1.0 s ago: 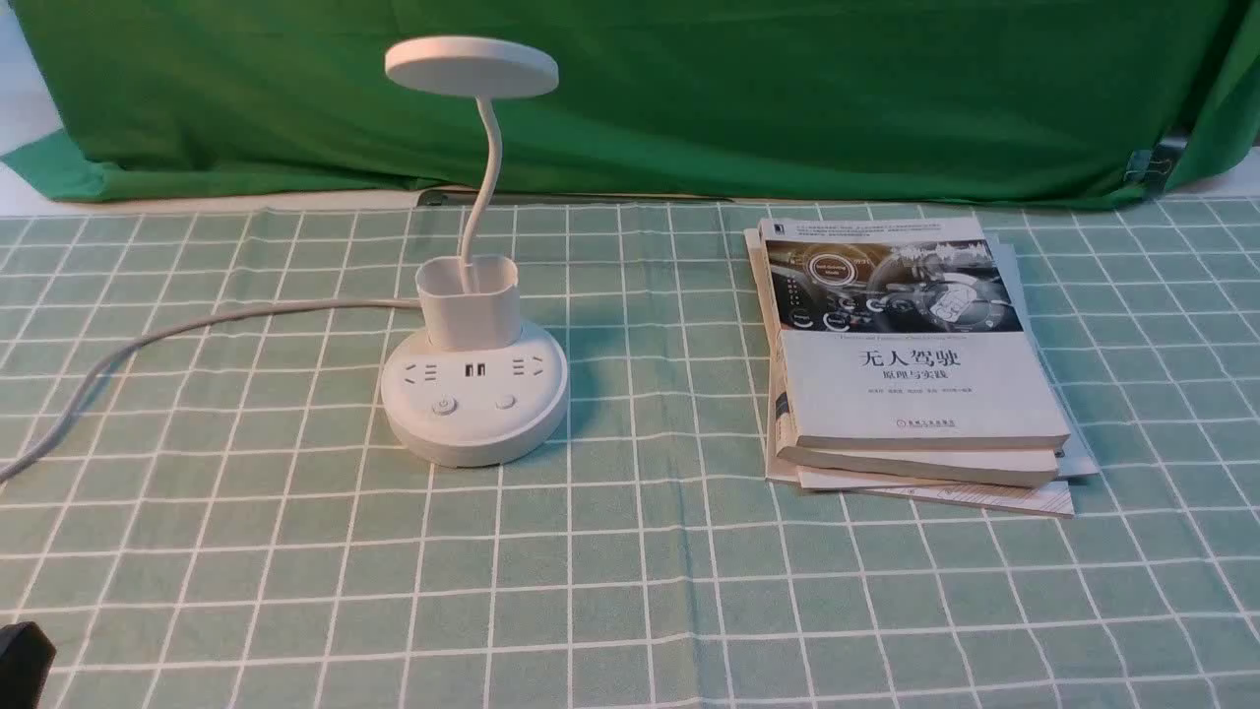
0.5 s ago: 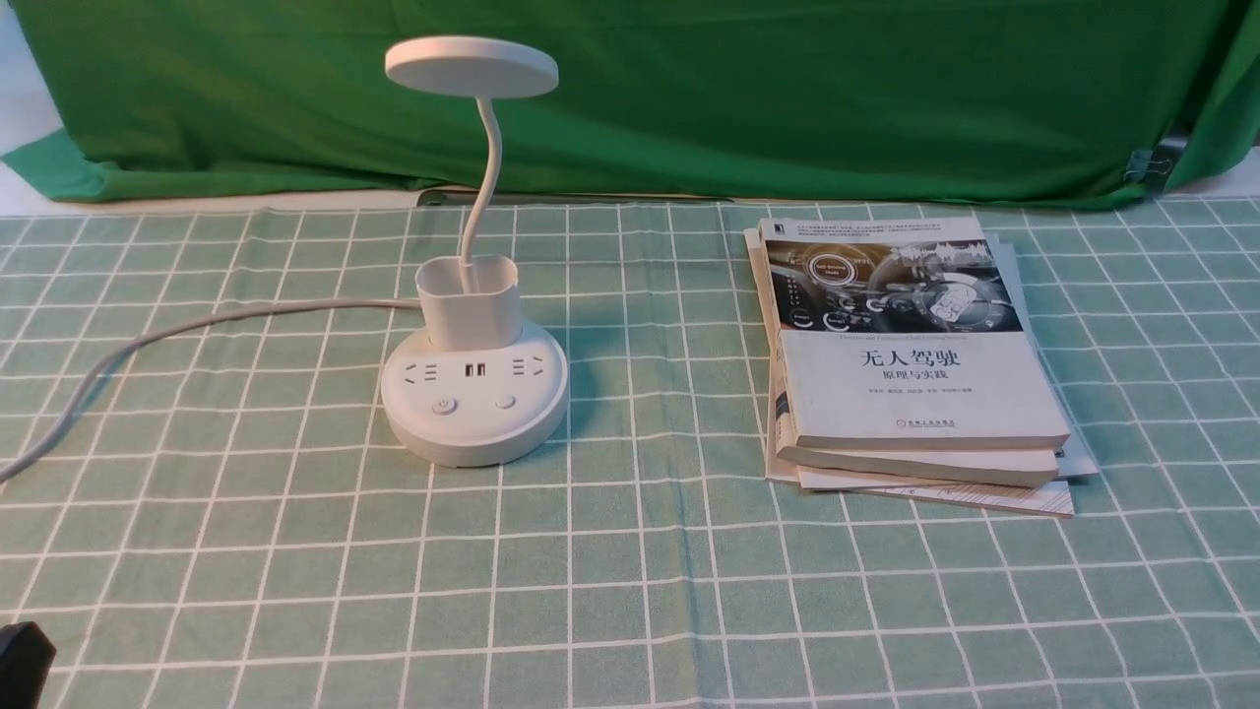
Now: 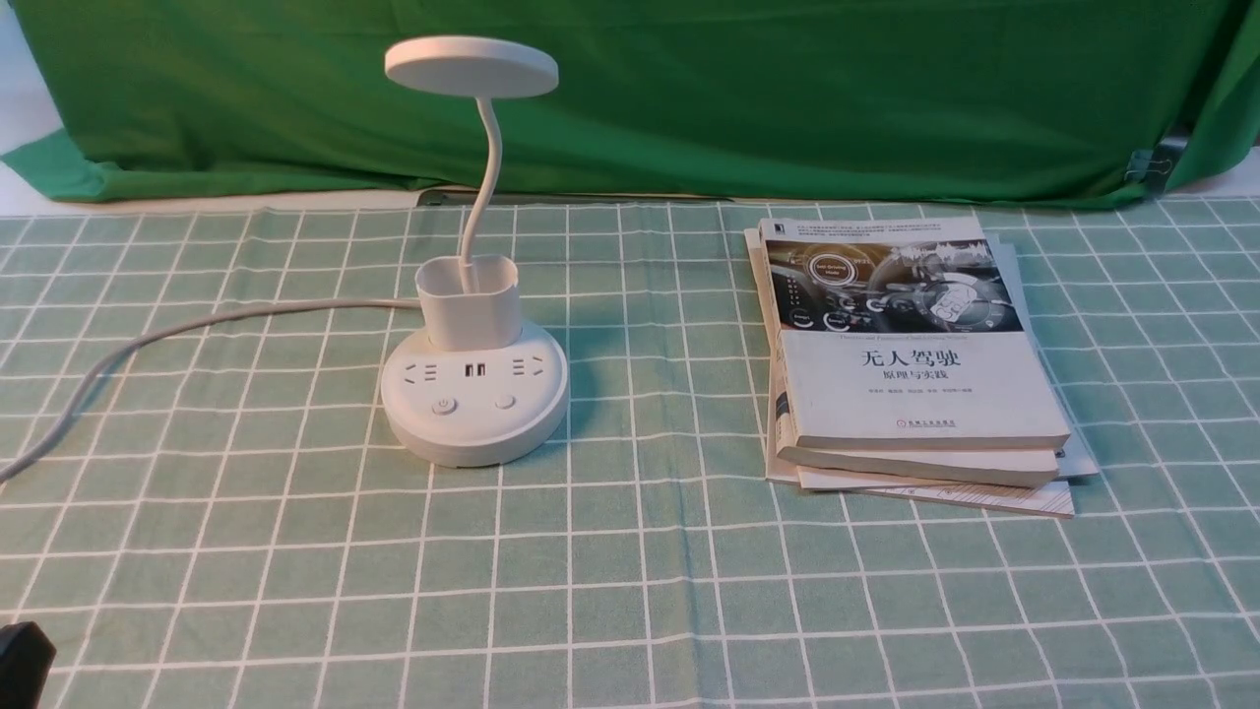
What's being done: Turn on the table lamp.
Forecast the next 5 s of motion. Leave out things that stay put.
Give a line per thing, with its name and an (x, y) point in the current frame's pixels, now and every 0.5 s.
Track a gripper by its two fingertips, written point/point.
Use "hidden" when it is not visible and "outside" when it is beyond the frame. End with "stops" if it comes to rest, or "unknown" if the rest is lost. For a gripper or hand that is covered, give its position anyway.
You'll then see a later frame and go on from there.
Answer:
robot's left gripper: (39, 637)/(45, 636) (9, 634)/(16, 635) outside outside (185, 441)/(190, 440) (474, 414)/(474, 414) (532, 397)/(532, 397) (536, 387)/(536, 387) (552, 389)/(553, 389) (539, 387)/(539, 387) (537, 387)/(537, 387)

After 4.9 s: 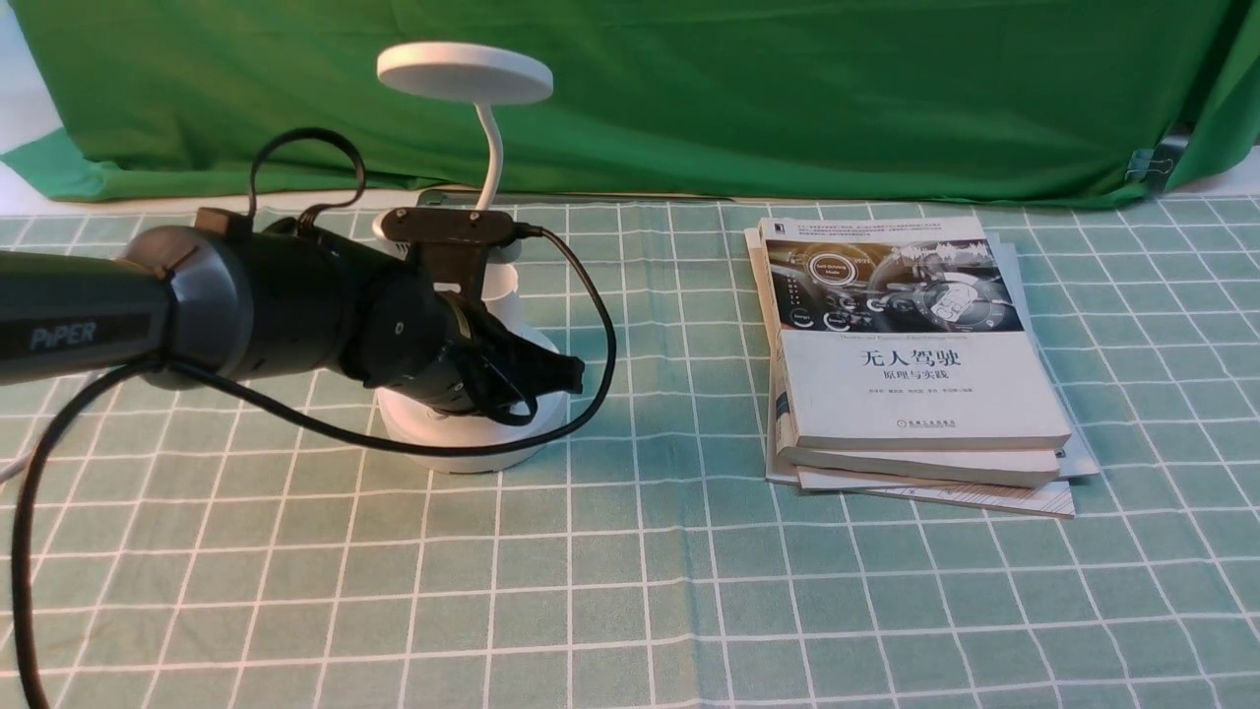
robot's left gripper: (537, 386)/(537, 386) (534, 387)/(535, 387) (532, 398)/(533, 398) (504, 402)/(504, 402) (355, 432)/(355, 432) (37, 461)/(38, 462) outside (15, 632)/(18, 632) (29, 630)/(35, 630) stops

